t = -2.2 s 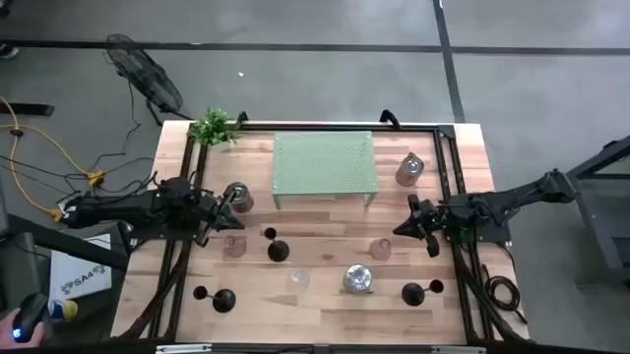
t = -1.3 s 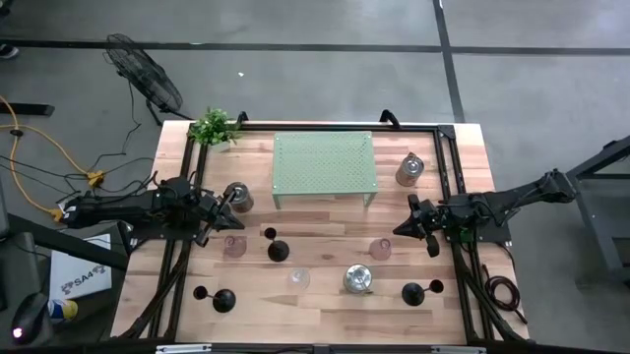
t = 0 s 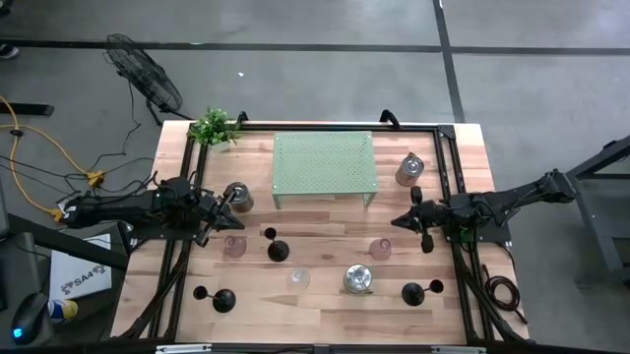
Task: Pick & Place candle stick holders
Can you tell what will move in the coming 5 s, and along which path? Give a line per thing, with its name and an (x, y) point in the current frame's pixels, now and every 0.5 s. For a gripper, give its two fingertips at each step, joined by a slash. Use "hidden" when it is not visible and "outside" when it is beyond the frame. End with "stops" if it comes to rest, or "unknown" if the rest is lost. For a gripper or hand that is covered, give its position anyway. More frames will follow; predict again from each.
robot's right gripper: (391, 223)/(391, 223) (391, 221)/(391, 221) (392, 197)/(392, 197) (420, 143)/(420, 143) (434, 145)/(438, 145) (422, 150)/(437, 150) (422, 159)/(439, 158) (420, 165)/(436, 164) (419, 168)/(435, 167) (423, 168)/(432, 168) (427, 168)/(432, 167)

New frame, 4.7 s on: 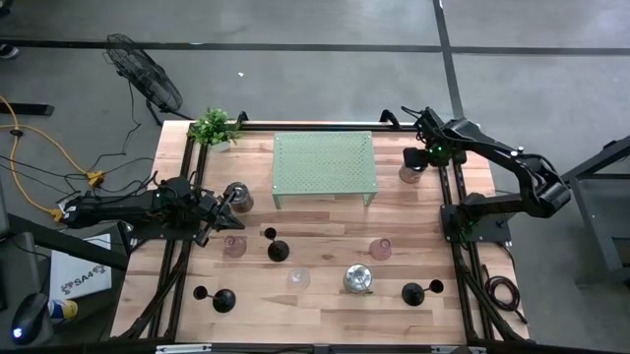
silver lantern candle holder: (412, 168) (413, 168) (413, 168) (413, 168) (413, 169) (413, 171) (413, 172) (416, 174) (416, 166) (402, 144) (374, 140)
robot's right gripper: (427, 167)/(433, 166) (428, 169)/(431, 168) (427, 169)/(430, 168) (428, 169)/(430, 168) (429, 169)/(429, 169) (429, 168)/(429, 168) (428, 168)/(428, 168) (428, 168)/(428, 168) (429, 157)/(429, 157) (414, 135)/(414, 135) (378, 126)/(378, 126)

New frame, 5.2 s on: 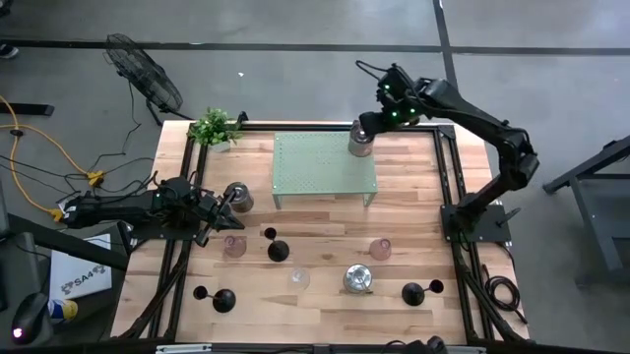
robot's right gripper: (371, 129)/(372, 129) (370, 128)/(370, 128) (369, 129)/(369, 129) (370, 127)/(370, 127) (366, 128)/(371, 128) (369, 121)/(380, 120) (410, 124)/(423, 119) (404, 165)/(414, 160) (372, 202)/(379, 193) (375, 253)/(374, 239) (369, 270)/(374, 258)

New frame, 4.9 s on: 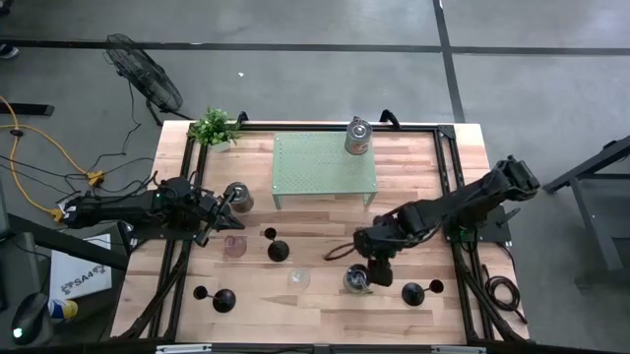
robot's right gripper: (369, 269)/(371, 256) (370, 274)/(381, 268) (368, 275)/(380, 269) (369, 273)/(377, 269) (371, 274)/(375, 270) (366, 272)/(367, 261) (363, 265)/(360, 252) (358, 267)/(351, 255) (353, 268)/(346, 257) (354, 264)/(350, 256) (354, 257)/(352, 253)

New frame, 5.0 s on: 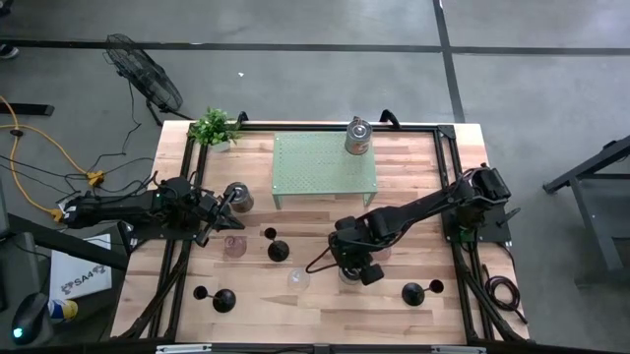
silver lantern candle holder: (351, 270) (351, 270) (351, 267) (350, 260) (349, 254) (342, 226) (334, 194) (326, 178) (320, 157) (325, 148) (330, 139)
robot's right gripper: (354, 257)/(352, 253) (353, 255)/(352, 254) (353, 254)/(353, 254) (355, 249)/(355, 249) (351, 242)/(351, 242) (343, 214)/(343, 214) (337, 180)/(337, 179) (326, 160)/(326, 160) (320, 140)/(320, 140) (324, 128)/(324, 128) (329, 119)/(329, 119)

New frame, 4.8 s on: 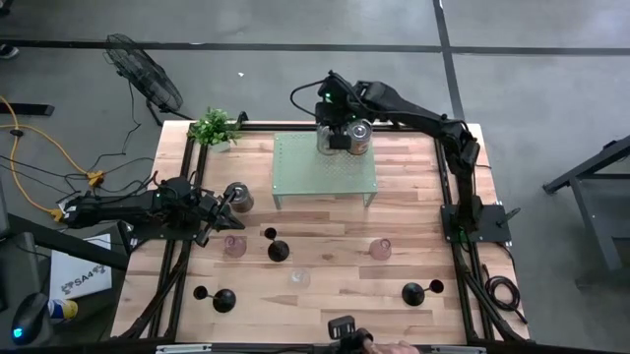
robot's left gripper: (243, 228)/(243, 228) (243, 228)/(243, 228) (243, 228)/(243, 228) (243, 228)/(243, 228) (243, 228)/(243, 228) (243, 228)/(243, 228) (243, 228)/(243, 228) (243, 228)/(243, 228) (243, 228)/(243, 228) (244, 227)/(244, 227) (249, 214)/(249, 214)
robot's right gripper: (328, 121)/(328, 121) (331, 121)/(331, 121) (331, 121)/(331, 121) (331, 122)/(331, 120) (330, 121)/(331, 111) (351, 122)/(353, 112) (367, 144)/(368, 134) (373, 167)/(374, 157) (375, 184)/(376, 176) (378, 196)/(378, 188) (379, 204)/(379, 196)

